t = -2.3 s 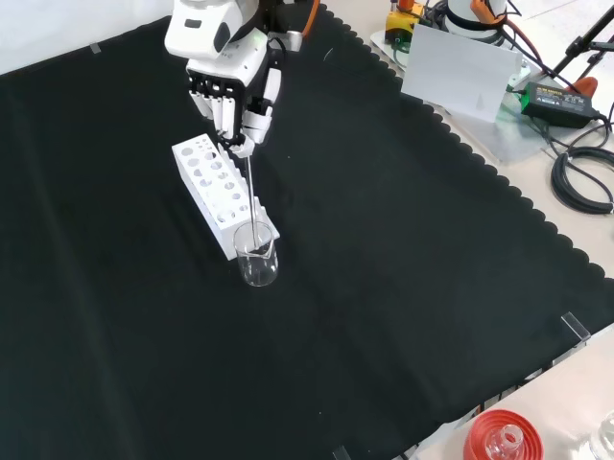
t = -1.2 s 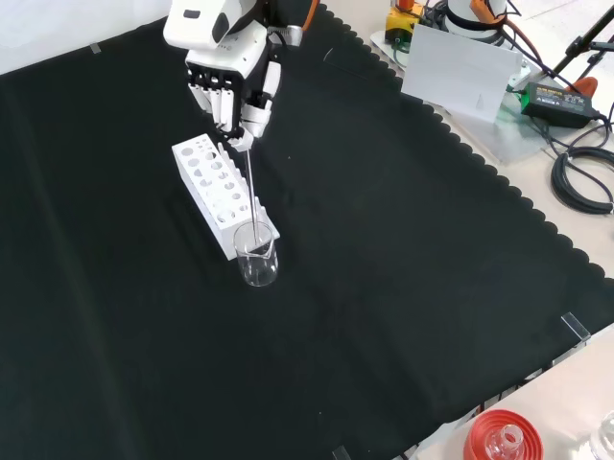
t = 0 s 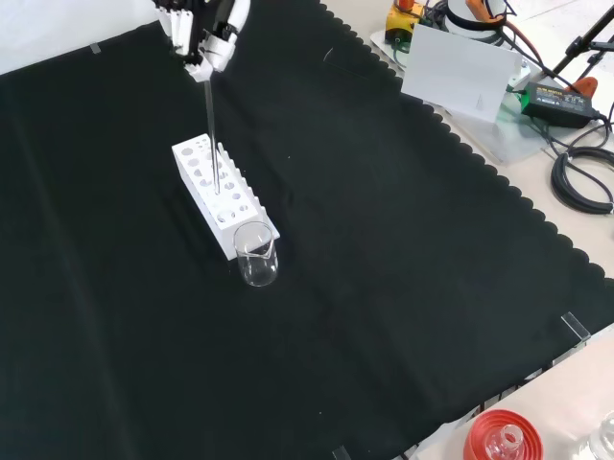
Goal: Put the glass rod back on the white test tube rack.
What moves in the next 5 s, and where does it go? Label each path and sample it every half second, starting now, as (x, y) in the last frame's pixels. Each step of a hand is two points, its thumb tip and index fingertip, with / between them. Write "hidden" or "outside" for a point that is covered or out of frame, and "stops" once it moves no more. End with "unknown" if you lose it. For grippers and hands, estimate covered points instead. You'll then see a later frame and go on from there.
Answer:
glass rod: (212, 132) (192, 104) (184, 88) (179, 71) (179, 73) (176, 70) (172, 67) (173, 75) (174, 83) (177, 91) (179, 94)
white robot hand: (210, 65)/(200, 74) (191, 36)/(178, 45) (185, 21)/(171, 29) (179, 5)/(166, 11) (179, 9)/(165, 14) (175, 6)/(161, 12) (171, 3)/(156, 10) (171, 10)/(156, 17) (172, 17)/(156, 24) (173, 24)/(157, 32) (173, 28)/(158, 37)

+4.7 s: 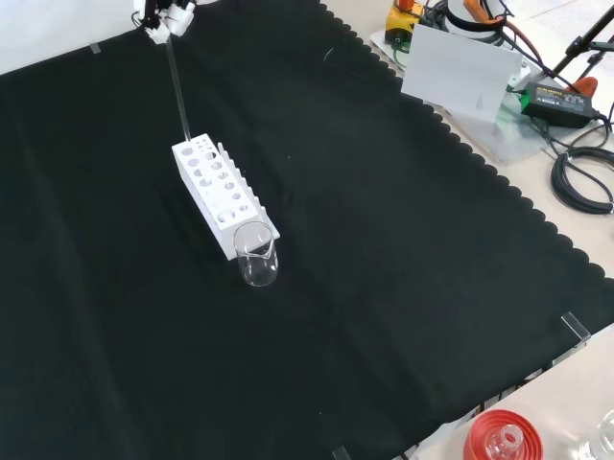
glass rod: (179, 93) (178, 95) (179, 100) (178, 108) (178, 116) (174, 126) stops
white robot hand: (174, 27)/(158, 35) (173, 29)/(158, 37) (175, 34)/(160, 43) (172, 43)/(158, 53) (170, 53)/(155, 62) (159, 64)/(146, 74) (162, 70)/(148, 80) (163, 72)/(145, 84) (164, 74)/(143, 87) (165, 77)/(141, 90) (161, 70)/(123, 86)

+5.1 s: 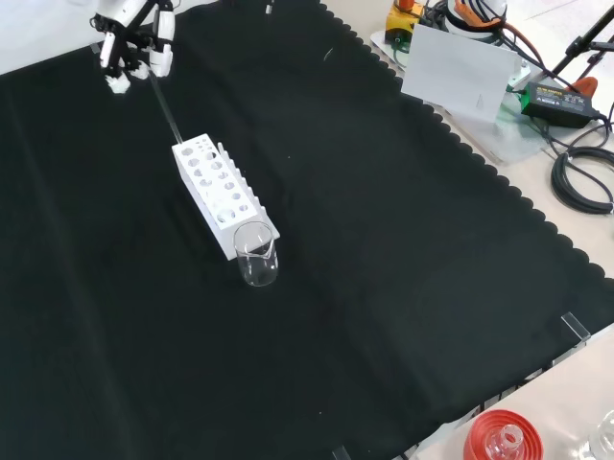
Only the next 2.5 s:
glass rod: (174, 128) (187, 133) stops
white robot hand: (160, 69)/(120, 85) (182, 78)/(126, 97) (182, 72)/(123, 90) (180, 62)/(121, 80) (176, 50)/(117, 66) (172, 41)/(113, 57)

